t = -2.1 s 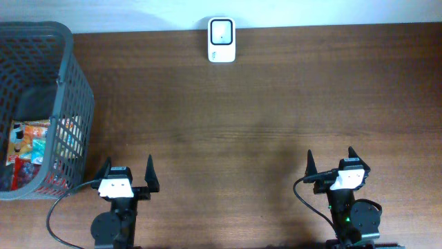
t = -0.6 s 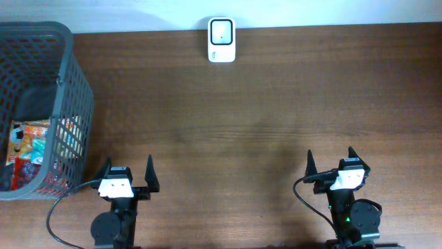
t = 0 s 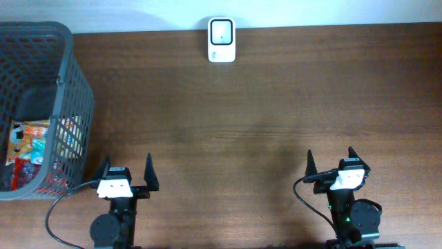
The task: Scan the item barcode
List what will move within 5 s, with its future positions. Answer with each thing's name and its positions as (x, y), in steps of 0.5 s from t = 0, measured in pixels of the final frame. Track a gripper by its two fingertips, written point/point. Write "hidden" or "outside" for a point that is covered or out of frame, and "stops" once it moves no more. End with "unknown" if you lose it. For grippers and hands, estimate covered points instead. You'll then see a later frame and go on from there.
teal tissue pack: (39, 150) (39, 150) (39, 150) (34, 140) (18, 100) (50, 77) (206, 102) (207, 111) stops
orange tissue pack: (37, 133) (37, 133) (37, 133) (37, 133) (37, 133) (37, 133) (37, 133) (37, 133) (37, 133) (37, 133) (77, 113)
left gripper: (108, 155)/(149, 153) (91, 134)/(150, 151) (42, 126)/(85, 127) (8, 118)/(23, 110) (4, 87)/(13, 93) (44, 73)/(53, 85) (193, 95)/(213, 98) (135, 29)/(152, 33) (36, 87)/(58, 75) (28, 128)/(45, 121) (72, 111)/(81, 109)

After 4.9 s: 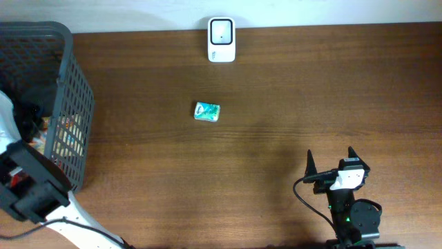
teal tissue pack: (207, 112) (207, 112) (207, 112) (207, 112) (207, 112) (207, 112) (207, 112) (209, 109) (216, 99) stops
orange tissue pack: (37, 135) (187, 52) (235, 118) stops
red candy bag: (39, 175) (39, 175) (39, 175) hidden (39, 175) hidden (38, 109) (187, 105) (194, 113) stops
left gripper: (30, 136)/(43, 126) (185, 44)/(185, 64) (199, 95)/(214, 101) (56, 42)/(71, 54) (9, 144)/(23, 134) (19, 143)/(31, 142) (37, 108)/(42, 119) (190, 103)/(201, 105) (163, 111)/(179, 110) (10, 76)/(33, 61) (26, 108)/(45, 92)

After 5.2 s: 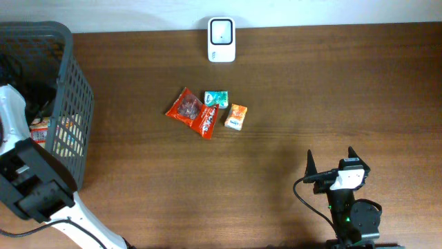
large yellow snack bag: (44, 138) (43, 139) (109, 107) (193, 66) (240, 130) (247, 140) (247, 140) (247, 140) (247, 140) (250, 148) (253, 155)
left gripper: (32, 121)/(50, 104) (36, 127)/(47, 120) (104, 91)/(110, 95) (188, 45)/(189, 59) (231, 89)/(242, 97) (227, 77)/(225, 99) (192, 75)/(190, 101) (152, 78)/(152, 104) stops
right gripper: (309, 149)/(350, 147) (309, 149)/(350, 147) (309, 149)/(350, 147) (309, 149)/(350, 147) (309, 149)/(350, 147) (309, 149)/(350, 147) (302, 152)/(341, 145) (294, 154)/(329, 142) (282, 136)/(307, 127) (270, 147)/(297, 141) (258, 157)/(286, 156)

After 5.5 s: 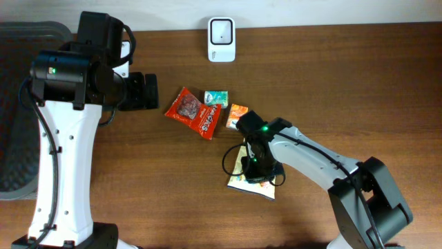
large yellow snack bag: (256, 162) (256, 161) (261, 162) (267, 163) (270, 166) (274, 168) (271, 166) (262, 151) (262, 121) (274, 76) (283, 82)
right gripper: (246, 168)/(275, 170) (257, 146)/(279, 144) (267, 138)/(298, 138) (278, 130)/(316, 131) (277, 148)/(309, 148) (274, 161)/(304, 161) (267, 157)/(304, 157) (264, 152)/(270, 145) (260, 122)/(266, 115) (274, 86)/(281, 73) (278, 95)/(286, 82)

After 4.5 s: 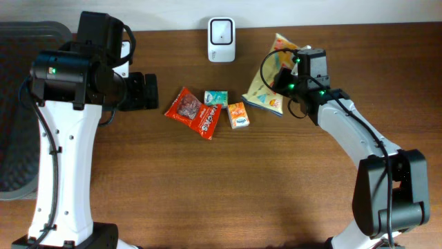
orange tissue pack: (238, 116) (238, 116) (238, 116) (238, 116) (238, 116) (238, 116) (238, 116) (231, 118) stops
large yellow snack bag: (274, 76) (283, 82) (339, 88) (362, 102) (333, 115) (319, 109) (249, 79) (280, 114) (280, 127) (276, 140) (280, 146)
right gripper: (274, 86)/(281, 73) (278, 95)/(286, 82) (322, 96)/(331, 85) (334, 104)/(341, 94) (301, 117)/(307, 105) (297, 113)/(303, 102) (246, 64)/(249, 58) (318, 100)/(327, 108) (275, 130)/(280, 116) (274, 120)/(299, 124) (288, 128)/(311, 131)

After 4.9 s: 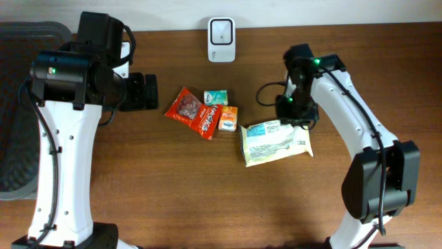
teal tissue pack: (215, 98) (215, 98) (215, 98) (215, 98) (215, 98) (215, 98) (215, 98) (215, 98) (215, 98) (217, 98) (226, 101)
orange tissue pack: (228, 118) (227, 118) (222, 118) (222, 118) (222, 118) (223, 118) (223, 118) (223, 118) (223, 118) (223, 119) (223, 127)
large yellow snack bag: (276, 142) (285, 149) (264, 118) (264, 118) (265, 119) (274, 125) (276, 125) (283, 122) (240, 69) (213, 42) (277, 89)
right gripper: (282, 120)/(307, 124) (296, 139)/(312, 140) (259, 107)/(265, 96) (290, 106)/(297, 92) (309, 139)/(328, 140) (296, 135)/(304, 123) (249, 128)/(277, 125) (250, 125)/(261, 116) (225, 67)/(228, 56) (217, 39)/(219, 36) (300, 83)/(312, 98)

